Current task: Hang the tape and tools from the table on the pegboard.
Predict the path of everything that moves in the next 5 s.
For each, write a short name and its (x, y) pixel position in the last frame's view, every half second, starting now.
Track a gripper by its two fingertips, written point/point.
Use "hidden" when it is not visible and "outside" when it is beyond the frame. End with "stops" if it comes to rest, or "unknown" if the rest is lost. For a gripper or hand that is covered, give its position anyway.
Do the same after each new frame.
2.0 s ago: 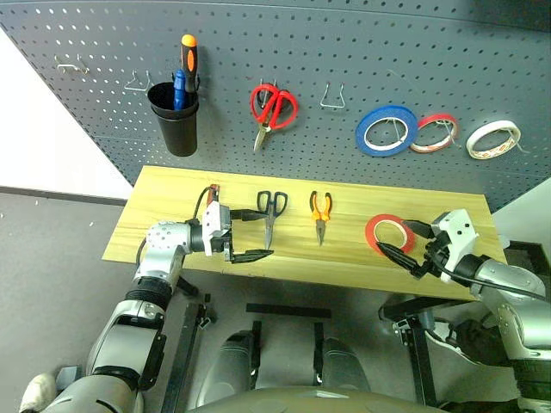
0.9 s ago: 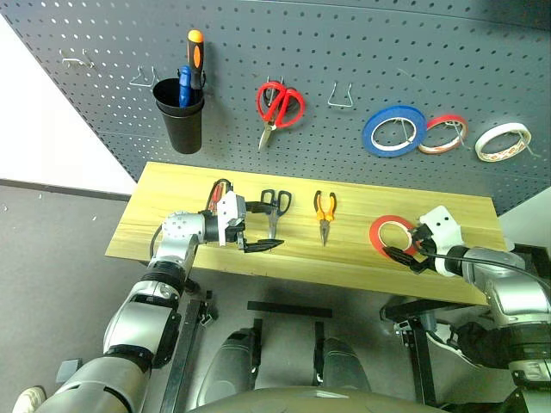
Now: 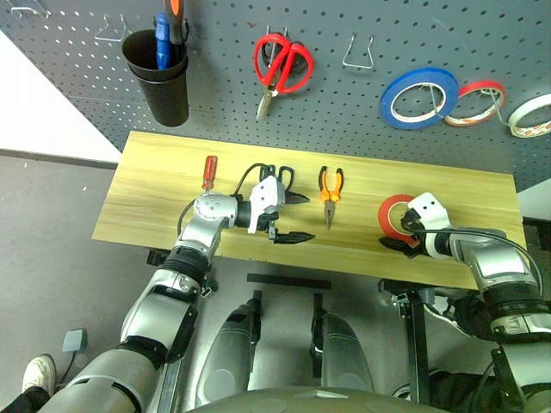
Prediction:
orange-red tape roll: (402, 219) (402, 219) (400, 229) (443, 189) (485, 148) (481, 132) (461, 134) (438, 138) (435, 139) (439, 136) (448, 121)
orange-handled pliers: (331, 194) (331, 194) (333, 195) (328, 202) (323, 208) (318, 212) (319, 213) (319, 212) (319, 214) (319, 212) (318, 201)
blue-handled scissors: (275, 194) (275, 194) (278, 194) (274, 202) (270, 211) (267, 213) (268, 213) (269, 213) (269, 216) (269, 214) (265, 204)
red-handled screwdriver: (207, 188) (208, 188) (210, 188) hidden hidden hidden hidden hidden (209, 211) (207, 209) (200, 200)
left gripper: (311, 200)/(316, 236) (309, 205)/(316, 240) (304, 192)/(313, 229) (310, 168)/(318, 207) (316, 143)/(323, 186) (319, 126)/(327, 169) (314, 124)/(325, 166) (309, 130)/(321, 170) (284, 163)/(296, 198) (267, 184)/(280, 214) (262, 187)/(276, 214)
right gripper: (401, 221)/(378, 239) (395, 225)/(382, 236) (393, 242)/(386, 250) (428, 202)/(415, 211) (463, 163)/(445, 173) (460, 145)/(443, 154) (440, 145)/(429, 151) (428, 143)/(399, 161) (416, 184)/(384, 198) (381, 194)/(352, 200) (355, 190)/(331, 195)

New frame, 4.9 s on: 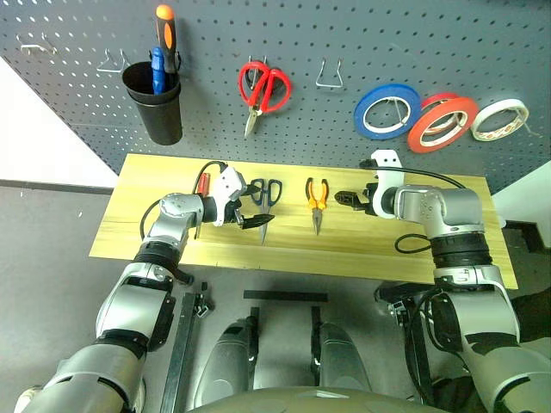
orange-red tape roll: (443, 125) (464, 105) (470, 101) (469, 100) (467, 104) (465, 110) (463, 116) (447, 134) (440, 141) stops
orange-handled pliers: (317, 203) (320, 191) (322, 187) (321, 186) (328, 174) (336, 159) (344, 145) (351, 63) (351, 39) (347, 60) (341, 82)
blue-handled scissors: (265, 206) (264, 194) (265, 190) (264, 190) (266, 193) (268, 196) (269, 200) (270, 209) (270, 214) stops
red-handled screwdriver: (201, 203) (196, 189) (196, 186) (196, 186) (198, 188) (200, 191) (203, 194) (206, 204) (207, 209) stops
left gripper: (262, 188)/(275, 216) (261, 183)/(277, 208) (254, 176)/(272, 202) (251, 175)/(270, 200) (249, 165)/(266, 194) (246, 154)/(261, 187) (244, 142)/(257, 179) (228, 120)/(245, 156) (222, 111)/(242, 145) (223, 117)/(243, 150) (225, 121)/(245, 154)
right gripper: (359, 192)/(334, 197) (340, 181)/(318, 186) (330, 175)/(308, 181) (327, 177)/(305, 183) (331, 170)/(313, 175) (338, 159)/(322, 164) (344, 148)/(332, 153) (350, 59)/(337, 63) (348, 33)/(335, 36) (345, 56)/(332, 58) (364, 47)/(335, 53)

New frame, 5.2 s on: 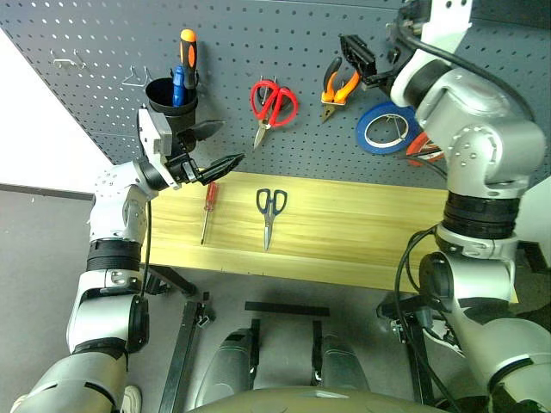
orange-red tape roll: (437, 142) (444, 143) (444, 143) (458, 133) (471, 125) (474, 122) (476, 122) (478, 123) (480, 126) (481, 136) (476, 142)
orange-handled pliers: (338, 90) (346, 93) (348, 94) (359, 75) (369, 61) (370, 56) (373, 56) (375, 56) (377, 58) (378, 70) (376, 78)
blue-handled scissors: (269, 215) (274, 216) (275, 216) (275, 207) (276, 201) (274, 198) (271, 194) (268, 195) (267, 186) (270, 139) (280, 119)
red-handled screwdriver: (208, 210) (213, 210) (214, 210) (212, 201) (211, 193) (210, 191) (212, 190) (212, 190) (214, 191) (220, 196) (223, 198)
left gripper: (226, 122)/(245, 155) (236, 167)/(257, 188) (258, 212)/(282, 225) (258, 221)/(291, 230) (260, 214)/(296, 219) (257, 204)/(287, 208) (267, 203)/(273, 204) (261, 207)/(266, 210) (257, 203)/(262, 207) (259, 161)/(266, 168) (267, 143)/(274, 150)
right gripper: (385, 25)/(340, 36) (366, 175)/(342, 199) (369, 191)/(350, 219) (379, 195)/(362, 224) (381, 197)/(364, 225) (385, 199)/(369, 226) (387, 200)/(371, 225) (387, 184)/(372, 213) (390, 166)/(375, 199) (401, 137)/(387, 176) (408, 126)/(393, 165)

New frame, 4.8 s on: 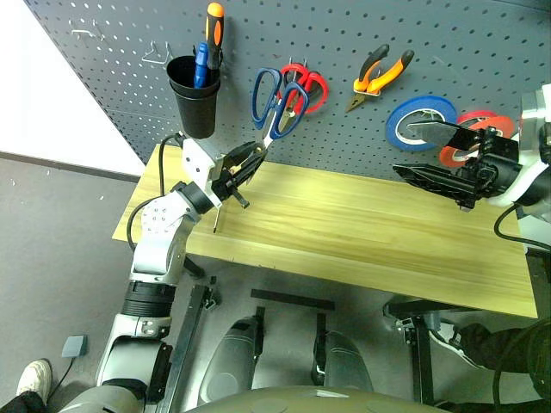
orange-red tape roll: (477, 141) (474, 143) (466, 139) (456, 136) (454, 139) (454, 140) (454, 139) (470, 123) (483, 114) stops
orange-handled pliers: (377, 77) (375, 79) (366, 77) (357, 78) (356, 82) (357, 83) (356, 83) (367, 58) (378, 41) stops
blue-handled scissors: (271, 119) (293, 119) (296, 109) (282, 112) (282, 112) (281, 113) (277, 113) (281, 91) (286, 80) (284, 78) (281, 80)
red-handled screwdriver: (223, 198) (223, 199) hidden hidden (214, 204) (214, 204) (214, 204) (210, 191) (209, 184) (216, 185) (227, 179)
left gripper: (260, 143)/(268, 150) (278, 143)/(284, 151) (284, 132)/(290, 138) (269, 121)/(288, 134) (243, 127)/(275, 148) (218, 158)/(251, 171) (196, 182)/(230, 189) (193, 179)/(227, 185) (195, 172)/(230, 176) (210, 174)/(228, 176) (229, 167)/(237, 171)
right gripper: (405, 126)/(392, 166) (412, 126)/(395, 163) (418, 127)/(399, 165) (416, 125)/(397, 161) (409, 135)/(391, 170) (373, 157)/(354, 185) (343, 178)/(325, 199) (331, 175)/(312, 198) (301, 165)/(287, 194) (308, 163)/(294, 193) (323, 155)/(310, 188)

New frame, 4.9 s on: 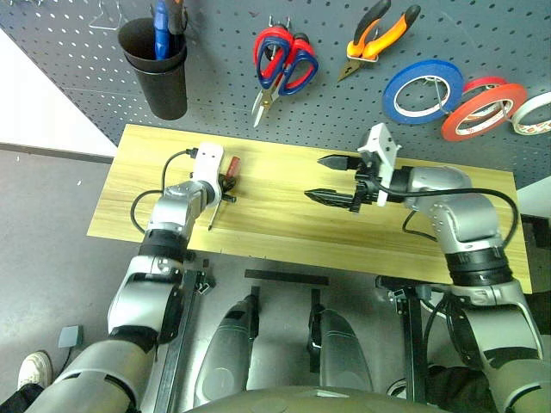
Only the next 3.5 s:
orange-red tape roll: (484, 112) hidden hidden (463, 152) (454, 150) (445, 147) stops
orange-handled pliers: (376, 38) (378, 59) (379, 81) (371, 91) (362, 92) (355, 92) (353, 93) (350, 94)
blue-handled scissors: (279, 77) (290, 93) (300, 109) (297, 118) (290, 120) (284, 120) (282, 121) (281, 123)
red-handled screwdriver: (226, 189) (235, 138) (244, 86) (202, 15) (186, 31) (181, 65) (183, 84) (184, 87)
left gripper: (227, 177)/(235, 181) (237, 126)/(247, 132) (246, 76)/(259, 83) (200, 0)/(214, 1) (182, 9)/(197, 11) (165, 13)/(194, 21) (185, 27)/(220, 52) (232, 112)/(248, 147)
right gripper: (317, 161)/(304, 193) (350, 131)/(336, 169) (382, 102)/(368, 145) (392, 75)/(373, 115) (380, 82)/(359, 119) (368, 94)/(348, 129) (386, 107)/(366, 142) (390, 158)/(371, 190)

